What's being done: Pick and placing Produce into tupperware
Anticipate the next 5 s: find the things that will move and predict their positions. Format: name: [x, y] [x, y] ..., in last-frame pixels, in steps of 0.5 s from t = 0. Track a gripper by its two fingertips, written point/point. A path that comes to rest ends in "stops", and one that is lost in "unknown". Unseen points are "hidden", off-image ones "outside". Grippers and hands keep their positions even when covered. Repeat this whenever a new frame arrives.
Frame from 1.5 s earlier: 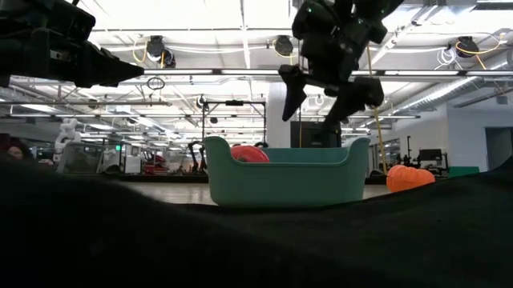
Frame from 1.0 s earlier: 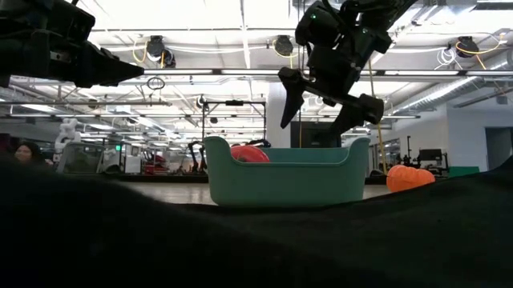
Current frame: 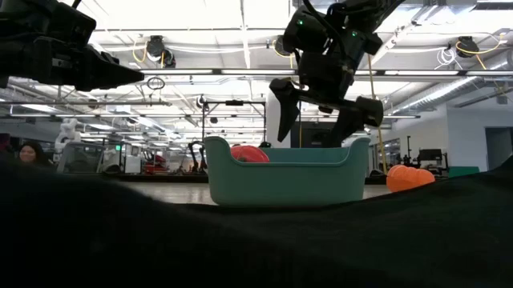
green toy watermelon: hidden hidden hidden hidden hidden hidden [289, 152] [287, 123] [286, 83] [292, 75] [304, 75]
robot's right gripper: [321, 154]/[282, 140] [314, 158]/[278, 142] [313, 168]/[277, 153] [316, 187]/[280, 172] [317, 186]/[287, 175] [312, 185]/[283, 173] [306, 181]/[280, 170] [295, 136]/[275, 128] [295, 93]/[278, 94] [300, 85]/[282, 92] [313, 81]/[287, 83]

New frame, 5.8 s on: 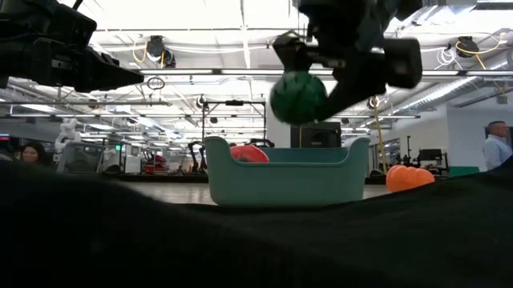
green toy watermelon: [298, 98] [296, 111] [294, 124] [297, 132] [294, 130] [295, 147] [297, 142] [301, 151] [310, 154] [308, 166] [308, 168]
teal plastic tub: [287, 174] [287, 174] [287, 174] [287, 174] [287, 174] [284, 170] [291, 174] [288, 174] [300, 174] [296, 174] [295, 174]
red toy apple: [248, 166] [248, 166] [248, 166] [248, 166] [248, 166] [243, 159] [251, 166] [249, 166] [261, 166] stops
robot's right gripper: [316, 119]/[280, 108] [312, 141]/[274, 126] [316, 153]/[272, 136] [318, 155]/[274, 137] [316, 153]/[274, 137] [318, 172]/[275, 158] [323, 163]/[280, 152] [327, 168]/[286, 159] [339, 173]/[294, 165] [337, 170]/[289, 162] [334, 167]/[289, 158]

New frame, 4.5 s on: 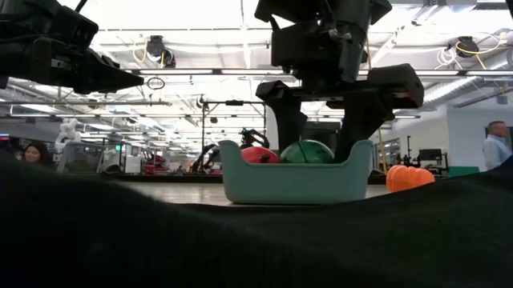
robot's right gripper: [337, 170]/[289, 162] [334, 167]/[289, 158] [316, 142]/[279, 132] [285, 107]/[269, 102] [276, 97]/[276, 97] [276, 97]/[276, 97] [284, 90]/[284, 90] [288, 65]/[288, 65] [300, 37]/[300, 37] [327, 43]/[327, 43] [349, 58]/[349, 58]

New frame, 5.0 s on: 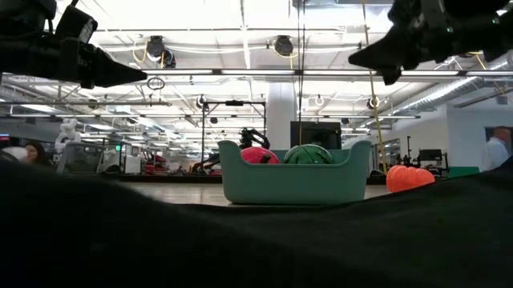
robot's right gripper: [349, 58]/[349, 58] [360, 64]/[360, 64] [361, 66]/[361, 66] [359, 67]/[359, 68] [369, 81]/[369, 81] [383, 77]/[382, 78] [396, 97]/[395, 98] [403, 115]/[397, 122] [418, 107]/[389, 129] [423, 129]/[396, 146] [415, 139]/[388, 153]

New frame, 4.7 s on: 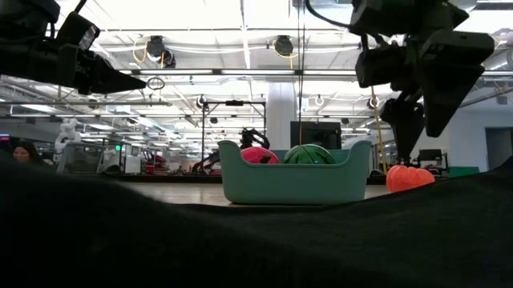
orange toy pumpkin: [410, 180] [410, 180] [410, 180] [410, 180] [410, 180] [410, 180] [410, 180] [410, 180] [404, 176] [389, 150] [373, 118]
robot's right gripper: [430, 135]/[403, 154] [414, 140]/[382, 150] [413, 152]/[373, 152] [428, 174]/[382, 171] [437, 199]/[393, 191] [423, 195]/[384, 189] [426, 197]/[393, 191] [421, 196]/[393, 191] [418, 194]/[392, 190] [401, 168]/[377, 167] [395, 148]/[372, 150]

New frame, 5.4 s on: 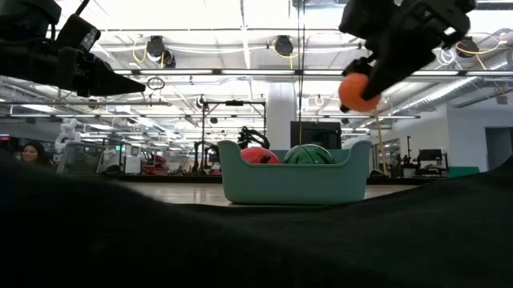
orange toy pumpkin: [360, 93] [338, 78] [331, 89] [317, 91] [315, 112] [314, 119] [309, 119] [292, 123] [275, 127] [274, 132] [276, 137]
robot's right gripper: [362, 99]/[344, 110] [344, 87]/[321, 98] [335, 112]/[311, 113] [316, 99]/[297, 104] [314, 138]/[295, 130] [317, 139]/[294, 127] [315, 131]/[293, 123] [292, 127]/[276, 120] [269, 150]/[257, 140] [271, 153]/[260, 143] [273, 156]/[261, 147]

